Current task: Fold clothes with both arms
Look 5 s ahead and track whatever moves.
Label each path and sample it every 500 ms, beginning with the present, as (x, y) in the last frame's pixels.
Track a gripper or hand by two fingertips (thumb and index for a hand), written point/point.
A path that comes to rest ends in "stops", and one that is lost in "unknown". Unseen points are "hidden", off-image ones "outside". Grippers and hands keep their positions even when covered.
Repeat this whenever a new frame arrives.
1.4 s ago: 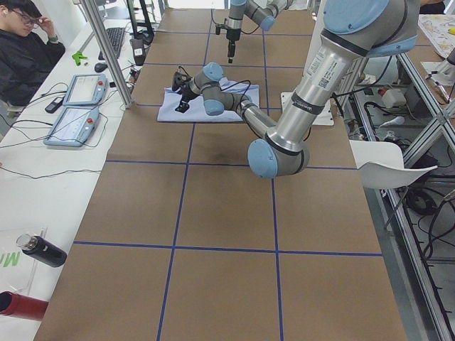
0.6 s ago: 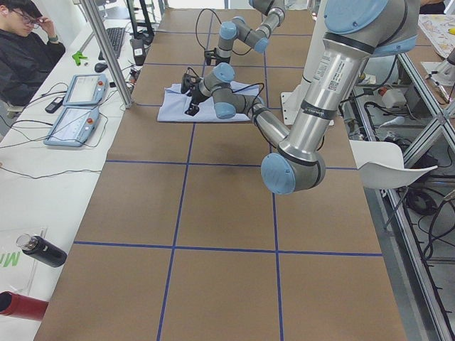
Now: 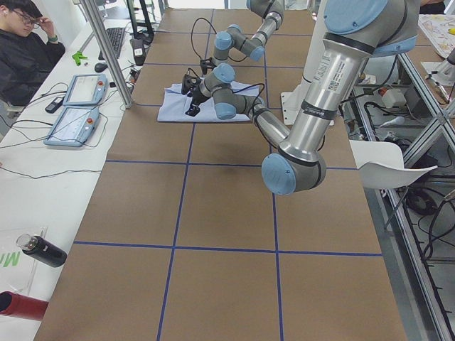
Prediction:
robot's left gripper: (187, 114)/(189, 97) (187, 114)/(189, 98) (188, 115)/(189, 99) (188, 115)/(189, 99) (189, 115)/(190, 99) (191, 114)/(192, 98) (191, 113)/(192, 97) (193, 111)/(194, 95) (193, 110)/(194, 94) (196, 109)/(196, 93) (212, 111)/(211, 94)
robot's right gripper: (218, 93)/(215, 82) (218, 94)/(214, 83) (217, 95)/(213, 84) (216, 96)/(212, 85) (216, 94)/(212, 83) (217, 90)/(213, 80) (215, 86)/(212, 76) (214, 81)/(211, 70) (215, 77)/(212, 67) (218, 71)/(216, 62) (226, 72)/(224, 64)

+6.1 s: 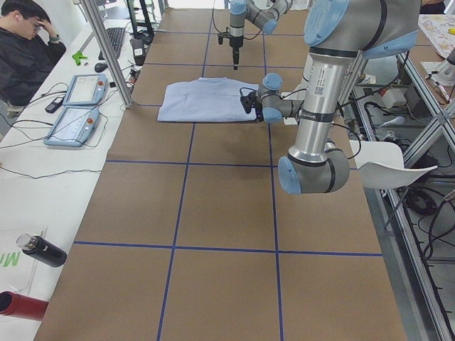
human hand on the right: (41, 26)/(36, 21) (42, 25)/(37, 19) (43, 24)/(39, 17) (44, 23)/(41, 14) (43, 22)/(39, 15) (41, 23)/(35, 18) (40, 24)/(34, 18) (40, 24)/(33, 18) (41, 23)/(35, 17) (42, 23)/(38, 17) (45, 21)/(42, 14)
robot's left gripper: (255, 119)/(249, 105) (258, 121)/(251, 108) (260, 121)/(254, 109) (261, 120)/(255, 109) (261, 120)/(256, 110) (260, 119)/(256, 112) (258, 117)/(257, 115) (259, 111)/(259, 111) stops
robot's right gripper: (236, 70)/(235, 63) (236, 70)/(235, 63) (236, 70)/(235, 63) (236, 70)/(235, 63) (236, 70)/(235, 63) (236, 70)/(235, 63) (236, 70)/(235, 63) (237, 71)/(238, 64) (245, 80)/(249, 72) (252, 84)/(257, 77) (255, 89)/(259, 80)

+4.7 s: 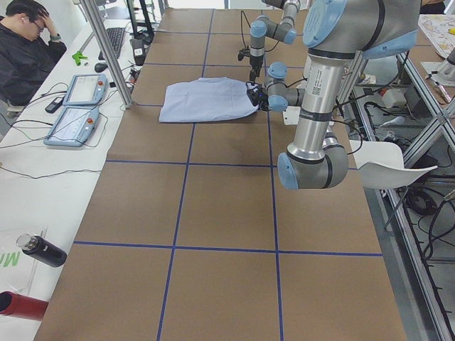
robot's right gripper: (254, 87)/(258, 78) (255, 90)/(260, 81) (256, 91)/(259, 82) (256, 91)/(259, 84) (256, 90)/(258, 85) stops

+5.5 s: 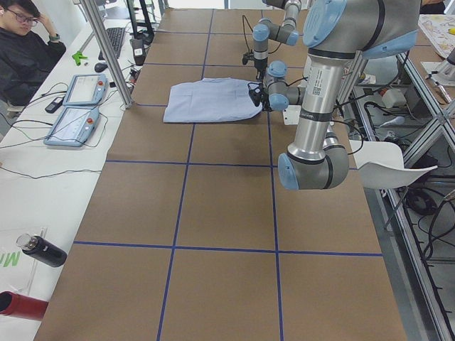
light blue shirt: (213, 100) (218, 99) (221, 99) (214, 99) (208, 99) (207, 99) (202, 99) (197, 98) stops
human hand on the right: (39, 21)/(33, 18) (39, 21)/(34, 18) (39, 21)/(34, 18) (39, 21)/(35, 18) (39, 22)/(35, 18) (39, 23)/(35, 18) (37, 23)/(35, 17) (36, 22)/(34, 14) (36, 21)/(35, 13) (37, 20)/(38, 12) (38, 19)/(41, 10)
robot's left gripper: (263, 110)/(263, 110) (272, 108)/(272, 107) (271, 102)/(271, 102) (244, 89)/(243, 89) (218, 93)/(218, 93) (211, 94)/(211, 94) (201, 94)/(201, 94) (192, 95)/(192, 95) (188, 96)/(188, 96) (184, 98)/(184, 98) (184, 102)/(184, 101)
robot's right gripper: (260, 86)/(261, 85) (270, 83)/(270, 82) (262, 79)/(262, 79) (245, 75)/(245, 75) (229, 71)/(229, 71) (214, 73)/(214, 72) (204, 70)/(204, 70) (198, 68)/(198, 68) (193, 68)/(193, 68) (190, 72)/(190, 72) (190, 74)/(190, 74)

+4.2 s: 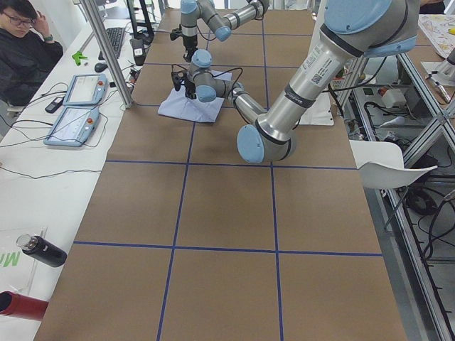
robot's left gripper: (186, 96)/(186, 95) (184, 100)/(184, 99) (184, 102)/(184, 102) (183, 104)/(182, 102) (178, 103)/(177, 101) (176, 104)/(174, 97) (178, 101)/(173, 86) (178, 100)/(173, 85) stops
robot's right gripper: (192, 69)/(192, 68) (190, 73)/(190, 73) (190, 74)/(190, 74) (187, 74)/(189, 71) (182, 69)/(189, 63) (185, 70)/(190, 64) (194, 78)/(196, 72) (195, 81)/(196, 75) (196, 84)/(197, 79) (199, 86)/(199, 82) (199, 85)/(199, 83)

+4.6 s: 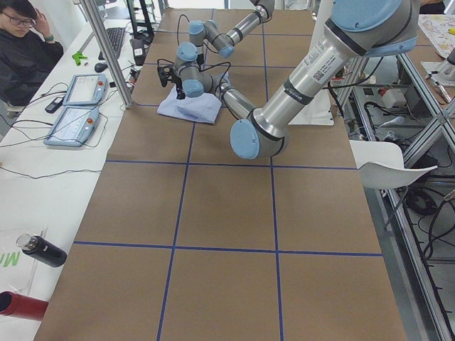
human hand on the right: (35, 20)/(35, 10) (36, 19)/(38, 9) (37, 18)/(41, 8) (39, 20)/(44, 11) (44, 33)/(47, 28) (47, 46)/(51, 45) (48, 57)/(56, 63) (48, 63)/(56, 69) (47, 67)/(56, 74) stops
human hand on the left: outside outside outside outside (10, 34)/(19, 33) (7, 39)/(14, 37) (2, 47)/(5, 45) outside outside outside outside
robot's left gripper: (178, 98)/(174, 83) (179, 97)/(174, 82) (179, 96)/(174, 82) (179, 96)/(174, 81) (179, 96)/(174, 81) (179, 96)/(174, 81) (181, 99)/(176, 83) (182, 112)/(181, 95) (177, 147)/(181, 130) (162, 183)/(172, 167) (163, 223)/(173, 205)
robot's right gripper: (199, 86)/(199, 82) (199, 84)/(199, 83) (199, 83)/(199, 83) (194, 78)/(194, 78) (187, 77)/(187, 77) (187, 80)/(187, 78) (186, 75)/(187, 69) (191, 57)/(192, 50) (199, 38)/(198, 30) (207, 22)/(204, 15) (216, 17)/(214, 10)

